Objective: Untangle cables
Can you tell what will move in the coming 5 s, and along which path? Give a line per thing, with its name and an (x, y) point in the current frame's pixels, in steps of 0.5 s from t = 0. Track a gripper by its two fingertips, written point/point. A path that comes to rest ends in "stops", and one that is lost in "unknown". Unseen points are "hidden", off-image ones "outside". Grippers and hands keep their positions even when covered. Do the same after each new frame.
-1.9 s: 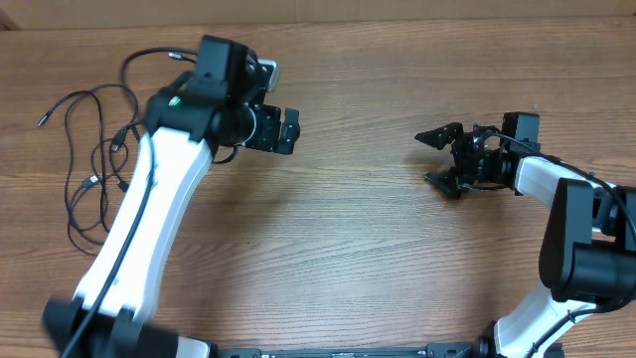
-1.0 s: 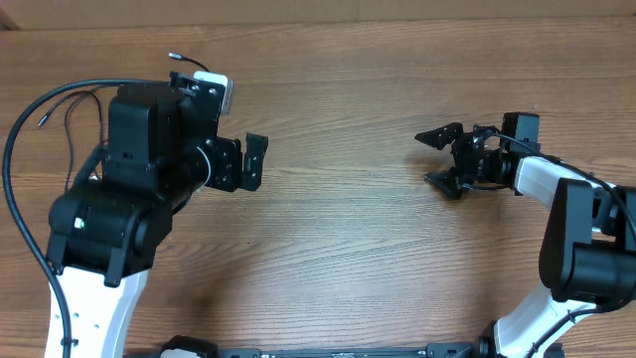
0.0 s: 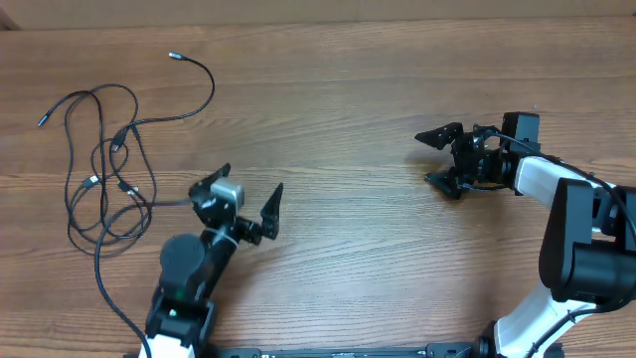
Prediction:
robot's left gripper: (231, 168)/(279, 185) (214, 196)/(262, 208) (187, 207)/(238, 212) (181, 207)/(233, 211) stops
robot's right gripper: (418, 141)/(428, 175) (418, 141)/(428, 175) (418, 141)/(428, 175) (418, 141)/(428, 175) (418, 141)/(428, 175) (418, 141)/(428, 175) (418, 141)/(428, 175) (418, 141)/(428, 175) (418, 138)/(431, 172) (430, 130)/(449, 162) (457, 95)/(477, 125)

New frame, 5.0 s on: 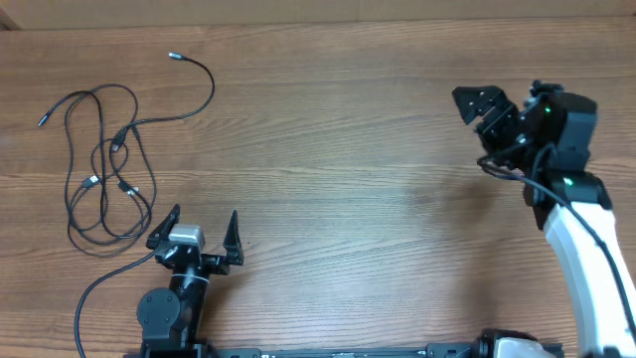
robot's right gripper: (457, 95)/(477, 125) (453, 115)/(483, 138) (461, 156)/(512, 140) (452, 188)/(504, 168) (450, 207)/(501, 185) (424, 215)/(473, 195) stops

